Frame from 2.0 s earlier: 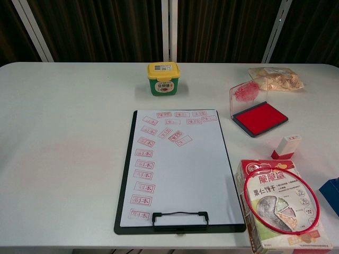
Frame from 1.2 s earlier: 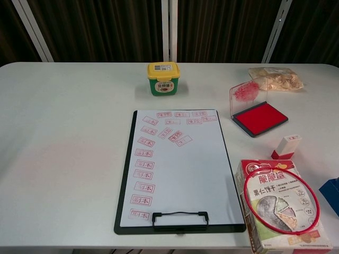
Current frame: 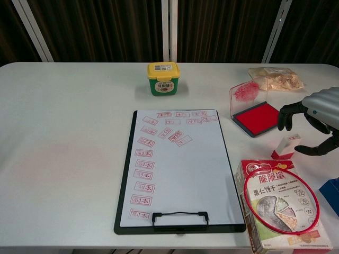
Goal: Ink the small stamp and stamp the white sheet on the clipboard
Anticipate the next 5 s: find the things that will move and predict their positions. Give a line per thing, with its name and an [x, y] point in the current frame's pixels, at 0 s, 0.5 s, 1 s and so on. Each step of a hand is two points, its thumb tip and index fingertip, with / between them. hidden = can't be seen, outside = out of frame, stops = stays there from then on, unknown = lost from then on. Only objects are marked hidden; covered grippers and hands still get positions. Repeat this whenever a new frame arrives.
small white and red stamp: [286, 148] [286, 148] [286, 147] [287, 126] [278, 102] [268, 107] [266, 110] [268, 108] [257, 81] [215, 98] [189, 113]
right robot hand: [295, 148]/[281, 130] [290, 149]/[280, 137] [287, 147]/[280, 138] [288, 126]/[283, 117] [276, 101]/[271, 95] [267, 105]/[262, 99] [263, 110]/[258, 105] [265, 108]/[260, 103] [257, 80]/[252, 72] [212, 98]/[207, 91] [184, 112]/[181, 105]

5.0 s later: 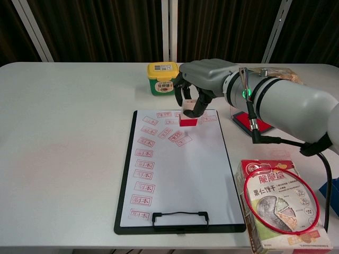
small white and red stamp: [189, 113] [190, 115] [193, 117] [193, 118] [194, 119] [194, 118] [203, 101] [240, 104] [285, 135] [289, 141] [287, 144]
right robot hand: [184, 112]/[181, 105] [185, 114]/[182, 108] [187, 116]/[184, 110] [188, 119]/[185, 112] [189, 121]/[186, 114] [189, 121]/[186, 114] [196, 104]/[193, 97] [234, 107]/[230, 100] [280, 138]/[275, 131] [284, 144]/[279, 137] [282, 147]/[277, 140]

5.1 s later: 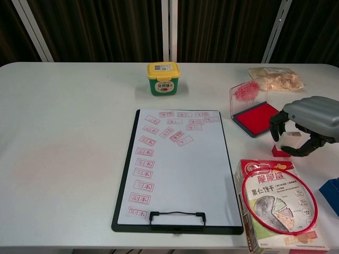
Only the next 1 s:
right robot hand: [282, 148]/[276, 141] [283, 150]/[272, 137] [312, 124]/[297, 103]

